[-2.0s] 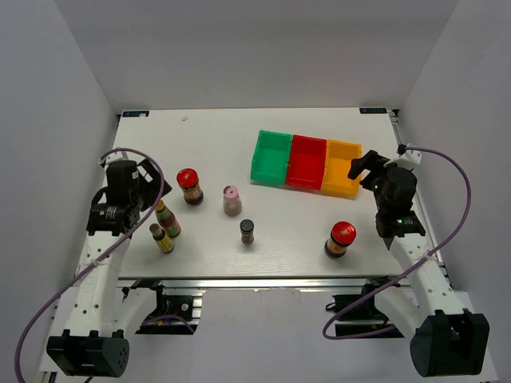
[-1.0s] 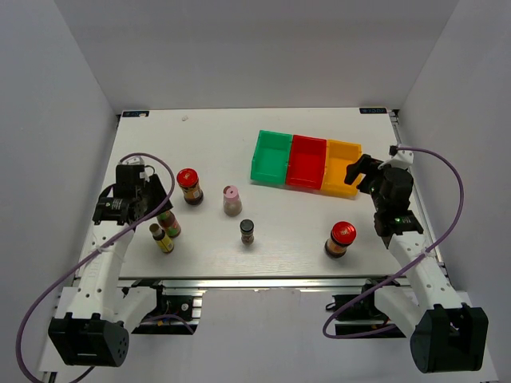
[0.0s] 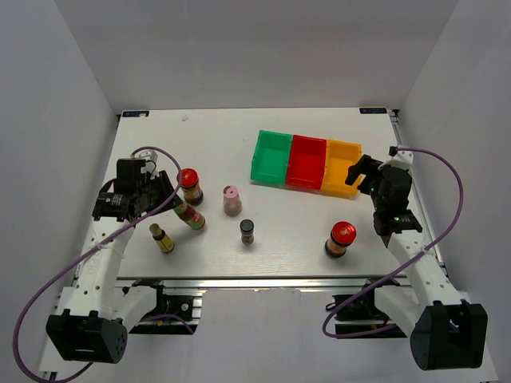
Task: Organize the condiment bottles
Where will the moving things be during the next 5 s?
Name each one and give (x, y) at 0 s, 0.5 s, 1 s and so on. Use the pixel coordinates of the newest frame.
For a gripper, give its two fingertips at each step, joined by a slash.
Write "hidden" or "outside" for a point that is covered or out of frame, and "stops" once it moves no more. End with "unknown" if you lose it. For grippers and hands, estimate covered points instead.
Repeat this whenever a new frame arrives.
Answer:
yellow-capped sauce bottle: (188, 215) (199, 203) (213, 179) (249, 152) (265, 132) (269, 142) (274, 138) stops
robot's left gripper: (171, 205)/(181, 201) (180, 196)/(190, 193) (190, 170)/(199, 168) (237, 136)/(246, 136) (255, 117)/(265, 117) (263, 130)/(272, 132) (268, 122)/(277, 124) (263, 116)/(285, 121) (229, 131)/(255, 133) (163, 187)/(187, 173) (143, 233)/(166, 214)
robot's right gripper: (351, 167)/(375, 174) (353, 169)/(378, 176) (353, 171)/(377, 178) (351, 175)/(375, 183) (355, 176)/(379, 184) (358, 177)/(383, 186) (359, 178)/(384, 187) (357, 178)/(381, 186) (309, 164)/(333, 159) (256, 198)/(274, 183) (266, 187)/(288, 175)

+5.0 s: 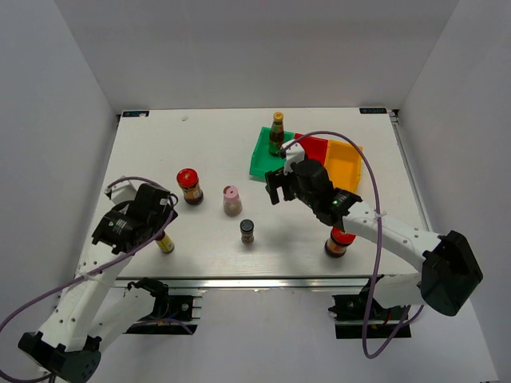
small yellow-label bottle: (162, 239) (162, 239) (162, 239) (166, 234) (175, 211) (201, 171) (248, 139) (264, 137) (270, 150) (274, 152) (274, 152)
robot's left gripper: (143, 233)/(166, 214) (145, 239)/(166, 223) (151, 233)/(164, 224) (153, 233)/(162, 228) (164, 214)/(173, 209) (178, 163)/(187, 159) (239, 123)/(248, 122) (258, 127)/(266, 128) (265, 142)/(273, 144) (270, 142)/(277, 144) (263, 139)/(285, 145)
robot's right gripper: (266, 187)/(288, 175) (272, 183)/(295, 173) (275, 180)/(299, 171) (278, 180)/(303, 171) (285, 178)/(310, 171) (326, 172)/(353, 172) (346, 172)/(373, 178) (351, 173)/(377, 180) stops

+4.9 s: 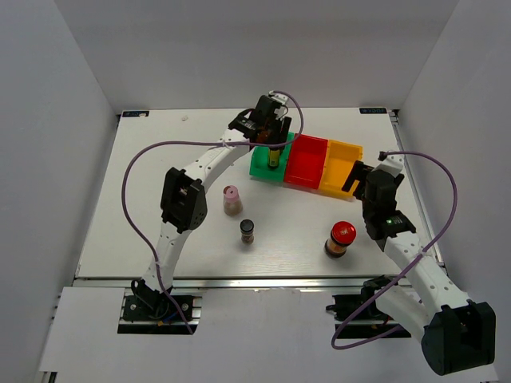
red-lidded jar: (340, 239) (340, 239) (340, 239) (340, 239) (340, 242) (325, 223) (312, 187) (307, 152) (307, 151) stops
robot's left gripper: (264, 139)/(283, 144) (250, 141)/(274, 146) (181, 157)/(205, 148) (171, 154)/(195, 144) (172, 157)/(195, 147) (171, 157)/(195, 147) (171, 159)/(195, 149) (171, 159)/(195, 150) (175, 162)/(198, 153) (177, 170)/(199, 160) (176, 183)/(199, 171)
robot's right gripper: (352, 175)/(377, 183) (340, 180)/(365, 184) (321, 204)/(347, 204) (329, 222)/(356, 225) (332, 228)/(354, 231) (321, 220)/(342, 221) (298, 167)/(318, 166) (299, 139)/(317, 139) (300, 137)/(318, 137) (299, 133)/(321, 133) (309, 128)/(334, 129)

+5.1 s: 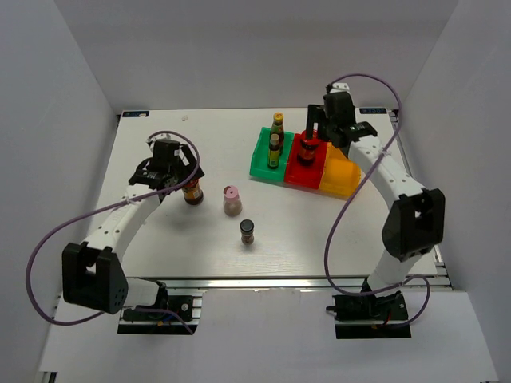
red-lidded jar: (190, 187) (192, 185) (195, 182) (199, 173) (246, 160) (287, 153) (300, 157) (302, 160) (303, 160) (303, 160) hidden
robot's left gripper: (177, 184)/(199, 173) (176, 184)/(199, 173) (180, 184)/(199, 176) (188, 167)/(208, 161) (233, 137)/(254, 136) (279, 142)/(299, 146) (296, 147)/(314, 153) (295, 151)/(313, 157) (296, 147)/(318, 154) (295, 145)/(317, 153) (216, 145)/(241, 142)
robot's right gripper: (310, 131)/(335, 132) (329, 161)/(355, 165) (340, 162)/(367, 169) (345, 165)/(372, 172) (357, 168)/(383, 178) (367, 172)/(391, 185) (367, 175)/(391, 188) (365, 176)/(389, 188) (362, 176)/(386, 188) (345, 172)/(370, 178) (277, 188)/(299, 180)

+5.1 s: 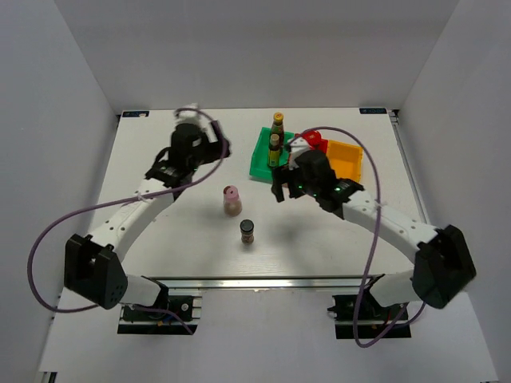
pink-capped shaker: (232, 201) (232, 201) (231, 202) (277, 175) (337, 167) (344, 155) (344, 159) stops
robot's left gripper: (205, 148)/(230, 143) (166, 170)/(187, 157) (167, 173)/(188, 161) (170, 173)/(192, 162) (171, 175)/(192, 164) (169, 175)/(191, 165) stops
robot's right gripper: (271, 189)/(293, 180) (223, 196)/(241, 181) (224, 199)/(234, 190) (253, 179)/(266, 173) (345, 160)/(360, 162) (342, 144)/(355, 146) (341, 149)/(355, 151) (336, 150)/(359, 153) (271, 176)/(294, 165) (239, 240)/(253, 219) (240, 235)/(251, 220)

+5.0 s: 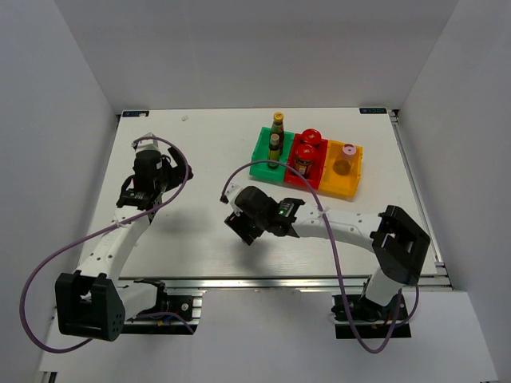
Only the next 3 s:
black-capped spice shaker: (247, 231) (251, 223) (322, 166) (344, 166) (343, 173) stops
robot's right gripper: (240, 235)/(251, 220) (243, 230)/(251, 220) (323, 162)/(336, 161) (340, 161)/(352, 162) (339, 167)/(351, 168) (336, 172)/(354, 174) (338, 163)/(363, 168)

